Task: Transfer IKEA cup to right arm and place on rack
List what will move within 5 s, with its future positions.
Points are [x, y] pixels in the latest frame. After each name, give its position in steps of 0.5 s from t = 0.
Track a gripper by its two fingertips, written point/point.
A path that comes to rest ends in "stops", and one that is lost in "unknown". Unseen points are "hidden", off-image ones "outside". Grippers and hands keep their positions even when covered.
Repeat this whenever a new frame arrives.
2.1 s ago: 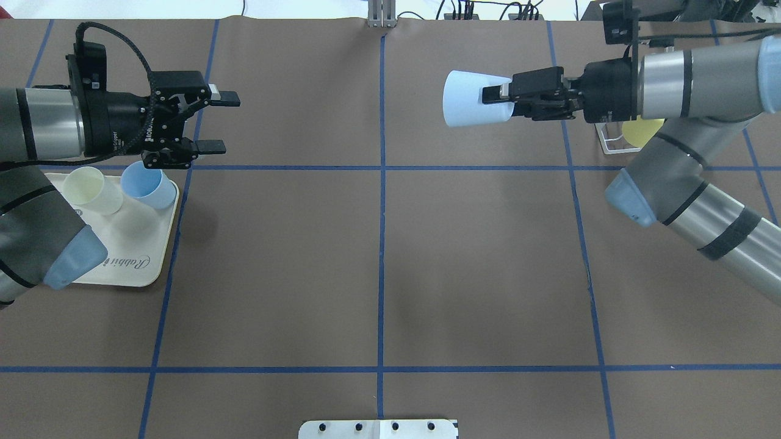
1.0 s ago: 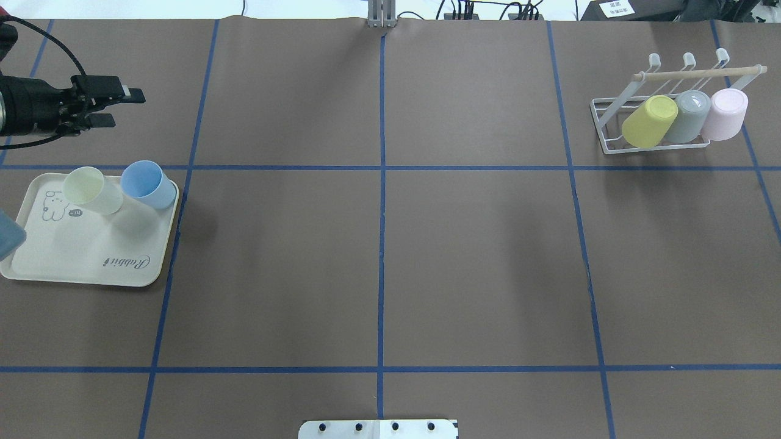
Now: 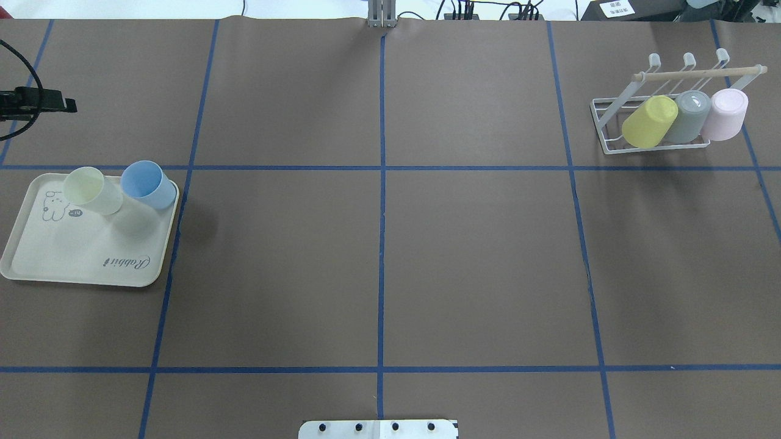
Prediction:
pale blue cup: [704, 0] [693, 30] [684, 49] [676, 43] [670, 47] [663, 53] [653, 61] [642, 70] stops
robot's left gripper: [29, 113]/[72, 106] [2, 109]/[49, 106] outside/[43, 108] outside/[43, 108] outside/[44, 107] outside/[45, 105] outside/[45, 105] outside/[45, 116] outside/[22, 156] outside/[38, 164] [38, 187]/[79, 179]
robot's right gripper: outside [696, 35]/[728, 28] [680, 46]/[711, 37] [671, 39]/[702, 30] [663, 46]/[693, 37] [659, 53]/[688, 45] [653, 61]/[681, 52] [644, 63]/[684, 52] [647, 54]/[688, 42] stops

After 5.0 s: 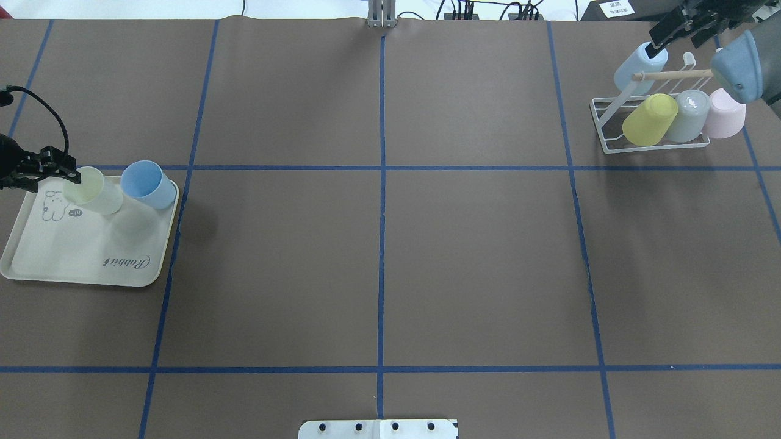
cream white cup: [93, 191] [82, 184] [72, 176] [80, 161] [114, 135] [158, 117] [259, 141] [318, 143] [326, 120] [333, 103] [338, 118]
robot's left gripper: [37, 187]/[78, 178] [58, 200]/[90, 195] [70, 198]/[72, 198] [25, 160]/[26, 160] [33, 124]/[34, 124] [144, 132]/[146, 131] [261, 169]/[262, 168] [312, 159]/[313, 157] [318, 137]/[318, 135] [317, 138]/[317, 136] [318, 152]/[318, 150]
robot's right gripper: [649, 54]/[692, 44] [649, 55]/[691, 46] [649, 56]/[691, 47] [647, 56]/[690, 47] [619, 63]/[664, 58] [571, 74]/[618, 78] [502, 77]/[544, 97] [446, 100]/[478, 130] [421, 117]/[441, 154] [399, 135]/[409, 175] [375, 135]/[385, 175]

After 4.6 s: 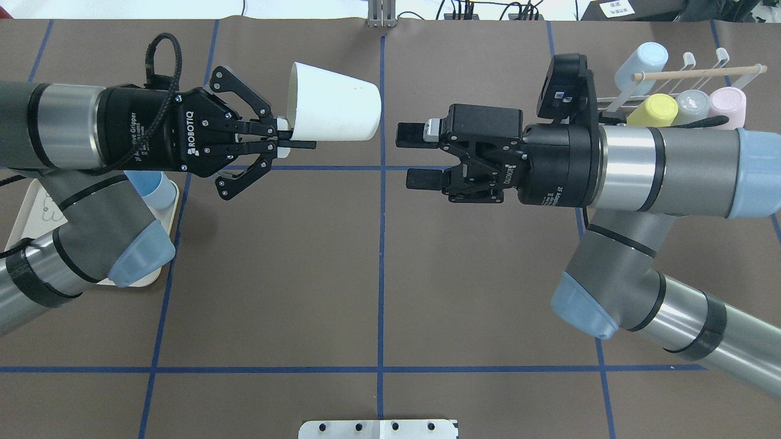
cream white cup: [333, 104] [339, 119] [343, 132] [345, 135] [345, 137] [344, 137] [340, 137] [339, 137] [365, 127] [436, 98] [525, 46]
robot's left gripper: [317, 140]/[317, 137] [319, 154]/[319, 151] [328, 170]/[328, 167] [329, 174]/[329, 171] [329, 175]/[329, 172] [329, 174]/[329, 172] [327, 176]/[327, 173] [315, 213]/[315, 135] [257, 201]/[256, 121] [200, 171]/[207, 109] [153, 127]/[173, 79]
robot's right gripper: [397, 137]/[406, 176] [372, 133]/[382, 174] [370, 129]/[377, 168] [364, 117]/[369, 159] [361, 115]/[366, 155] [358, 117]/[363, 154] [356, 119]/[361, 151] [356, 119]/[361, 150] [380, 106]/[383, 139] [438, 84]/[452, 107] [522, 26]/[546, 43]

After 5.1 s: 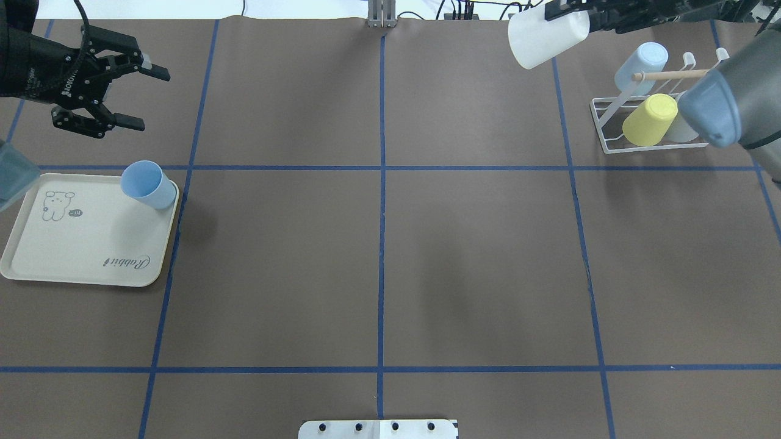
cream white cup: [547, 33] [624, 13] [667, 6] [698, 8] [709, 17] [708, 27] [702, 34] [695, 42] [691, 49] [684, 58] [676, 67]
robot's left gripper: [146, 123]/[169, 78] [122, 114]/[155, 80] [115, 111]/[153, 80] [115, 113]/[153, 82] [111, 116]/[149, 85] [111, 116]/[149, 85] [111, 116]/[149, 84] [109, 116]/[148, 85] [108, 134]/[149, 105] [92, 152]/[138, 131] [82, 178]/[130, 160]
robot's right gripper: [544, 17]/[570, 31] outside/[661, 0] outside outside [707, 10]/[739, 5] [698, 20]/[729, 16] [691, 25]/[722, 20] [686, 33]/[716, 28] [681, 40]/[711, 34] [678, 43]/[708, 37] [672, 39]/[714, 30]

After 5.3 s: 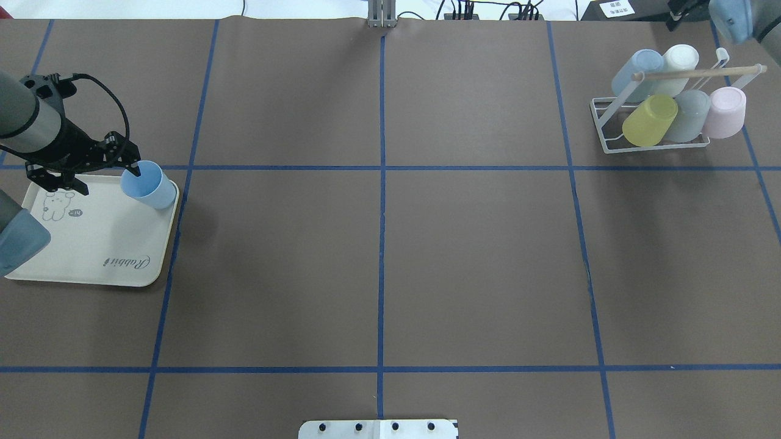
blue ribbed cup: [148, 184] [148, 184] [150, 185] [155, 165] [190, 135] [250, 121] [300, 131] [327, 128] [326, 119] [330, 130] [346, 151]
robot's left gripper: [88, 189]/[136, 172] [99, 197]/[144, 182] [125, 195]/[138, 191] [134, 175]/[135, 174] [162, 141]/[164, 140] [228, 134]/[229, 133] [287, 158]/[288, 157] [312, 158]/[312, 155] [311, 153]/[311, 150] [315, 168]/[315, 165] [331, 187]/[331, 184]
robot's right gripper: [670, 28]/[713, 19] [660, 4]/outside [630, 13]/[675, 16] [564, 72]/[611, 82] [480, 110]/[525, 128] [433, 118]/[473, 149] [420, 131]/[449, 166] [405, 145]/[419, 182] [400, 147]/[403, 186] [393, 145]/[386, 187] [379, 138]/[373, 181]

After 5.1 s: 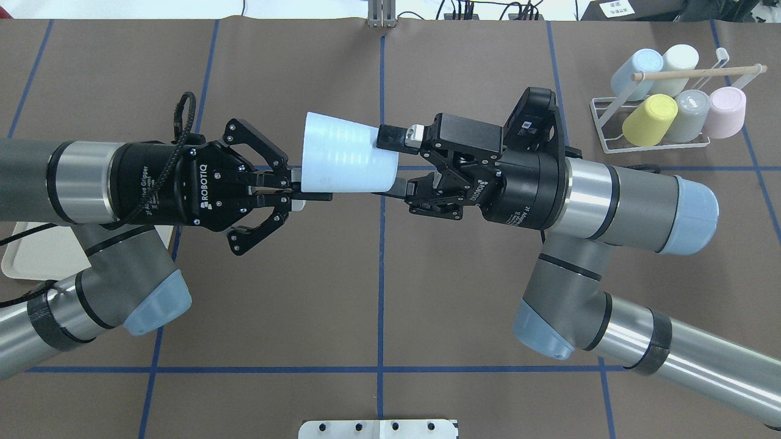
blue ribbed cup: [349, 155] [357, 167] [358, 169] [374, 156] [425, 122] [511, 79] [624, 24] [705, 20] [747, 22] [749, 26] [745, 29]
robot's left gripper: [334, 192]/[334, 189] [341, 204]/[341, 202] [346, 207]/[346, 196] [296, 203]/[294, 125] [226, 169]/[230, 100] [163, 123]/[181, 74] [92, 97]/[125, 70] [45, 99]/[90, 86] [17, 108]/[66, 104] stops
robot's right gripper: [378, 137]/[372, 181] [372, 138]/[367, 179] [365, 148]/[362, 181] [373, 144]/[369, 177] [430, 104]/[433, 129] [505, 60]/[521, 74] [618, 11]/[640, 17] [711, 5]/outside [735, 19]/[767, 10] [739, 21]/[769, 14] [732, 23]/[763, 17]

